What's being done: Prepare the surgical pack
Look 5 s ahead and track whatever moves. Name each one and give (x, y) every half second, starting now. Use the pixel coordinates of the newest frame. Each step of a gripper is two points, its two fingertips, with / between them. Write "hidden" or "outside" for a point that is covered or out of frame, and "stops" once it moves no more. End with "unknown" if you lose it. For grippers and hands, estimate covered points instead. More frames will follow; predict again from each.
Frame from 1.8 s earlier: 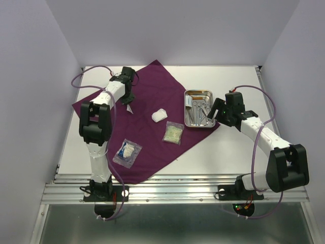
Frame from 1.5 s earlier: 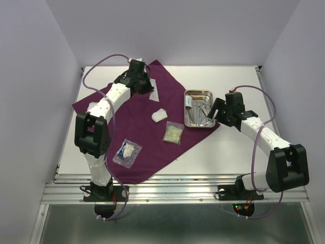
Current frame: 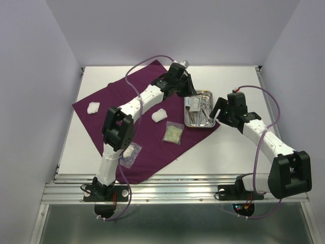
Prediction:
left gripper: (197, 94)/(194, 96) (166, 100)/(162, 104) (135, 106)/(129, 113) (104, 112)/(96, 121) (101, 106)/(93, 112) (99, 101)/(91, 105) (103, 102)/(96, 105) (108, 108)/(102, 109) (108, 107)/(103, 108) (109, 107)/(105, 108) (109, 107)/(107, 108)
right gripper: (211, 117)/(218, 120) (198, 120)/(205, 123) (184, 123)/(193, 125) (171, 127)/(180, 128) (169, 127)/(178, 128) (168, 127)/(177, 128) (168, 127)/(177, 128) (168, 128)/(177, 128) (168, 129)/(176, 130) stops

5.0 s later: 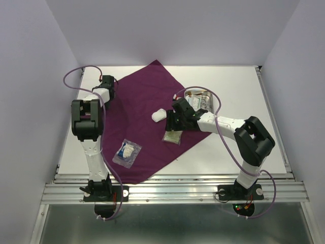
white gauze pad: hidden hidden hidden hidden hidden hidden (156, 108) (157, 111) (157, 113) stops
left gripper: (109, 107)/(107, 108) (110, 105)/(108, 106) (113, 102)/(111, 103) (124, 100)/(122, 101) (139, 105)/(137, 105) (150, 106)/(149, 105) (158, 110)/(156, 109) (159, 112)/(158, 111) (161, 113)/(157, 114) (164, 109)/(155, 118) (161, 108)/(149, 110)
right gripper: (167, 130)/(176, 131) (167, 130)/(175, 130) (167, 129)/(175, 130) (169, 127)/(178, 128) (184, 122)/(193, 124) (203, 116)/(211, 120) (204, 118)/(211, 122) (204, 118)/(211, 122) (204, 119)/(211, 122) (204, 119)/(212, 122) (201, 117)/(209, 120)

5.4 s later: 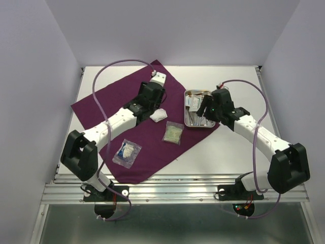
white gauze pad: (158, 115) (158, 115) (158, 115) (158, 115) (159, 115) (159, 115) (159, 114) (159, 112) (163, 106) (185, 95) (200, 92)
white gauze pad: (159, 115) (159, 115) (159, 115) (159, 115) (159, 115) (159, 115) (159, 115) (159, 113) (163, 107) (185, 95) (200, 93)
left gripper: (157, 106)/(144, 101) (142, 102)/(127, 102) (142, 110)/(128, 110) stops
right gripper: (199, 115)/(207, 118) (167, 122)/(177, 122) (159, 116)/(168, 115) (162, 116)/(168, 115) (163, 116)/(167, 115) (163, 115)/(166, 115) (163, 115)/(165, 115) (163, 112)/(165, 112) (168, 105)/(169, 105) (189, 94)/(190, 95) (204, 91)/(206, 92)

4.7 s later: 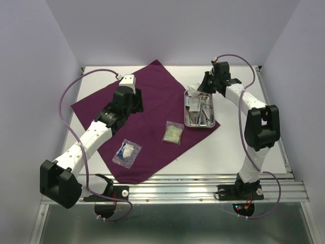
white gauze pad: (194, 89) (201, 93) (202, 95) (203, 98) (204, 98) (204, 98) (204, 99) (204, 99) (204, 99) (204, 99) hidden
white gauze pad: (194, 90) (201, 94) (202, 96) (203, 98) (204, 99) (204, 99) (204, 99) (204, 99) (204, 99) (204, 99) hidden
clear packet with pale green contents: (173, 133) (173, 133) (173, 133) (173, 133) (173, 133) (173, 133) (173, 133) (173, 133) (173, 133) (172, 130) (170, 118)
left gripper: (141, 112)/(127, 112) (141, 112)/(127, 112) (141, 112)/(127, 112) (141, 111)/(126, 112) (141, 111)/(126, 112) (140, 111)/(126, 112) (140, 111)/(126, 112) (137, 109)/(123, 111) (133, 107)/(119, 110) stops
right gripper: (199, 89)/(200, 90) (205, 91)/(207, 93) (206, 92)/(210, 95) (207, 92)/(212, 97) (206, 90)/(212, 95) (205, 88)/(212, 92) (204, 85)/(211, 89) (192, 108)/(199, 110) (178, 134)/(185, 135) (176, 131)/(178, 132) (174, 119)/(176, 120)

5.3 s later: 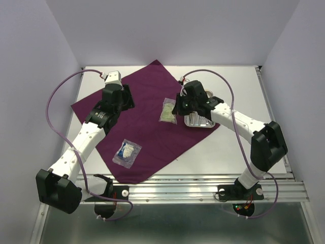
clear packet with pale green contents: (169, 111) (187, 105) (194, 110) (196, 116) stops
left gripper: (133, 107)/(120, 110) (133, 107)/(120, 110) (133, 107)/(120, 110) (134, 107)/(121, 110) (135, 106)/(122, 109) (135, 106)/(122, 109) (126, 104)/(114, 108) (111, 100)/(99, 108) (107, 100)/(96, 109) stops
right gripper: (173, 113)/(175, 114) (191, 107)/(193, 108) (197, 112)/(199, 113) (199, 118)/(201, 118) (198, 116)/(203, 115) (192, 114)/(201, 113) (167, 123)/(176, 122) (135, 141)/(144, 137) (128, 150)/(136, 146) (128, 152)/(132, 149) (131, 150)/(133, 149)

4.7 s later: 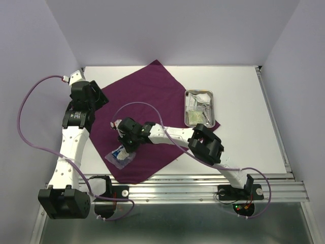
clear bag with blue and white contents: (121, 155) (125, 154) (165, 126) (202, 100) (202, 101) (199, 104) stops
right gripper: (128, 151)/(131, 150) (133, 149)/(135, 148) (172, 124)/(174, 124) (209, 101)/(211, 102) (210, 102)/(212, 103) (205, 106)/(207, 107) (205, 107)/(207, 108) (205, 106)/(207, 107) (204, 104)/(207, 104) (203, 102)/(208, 103) (201, 101)/(209, 102)

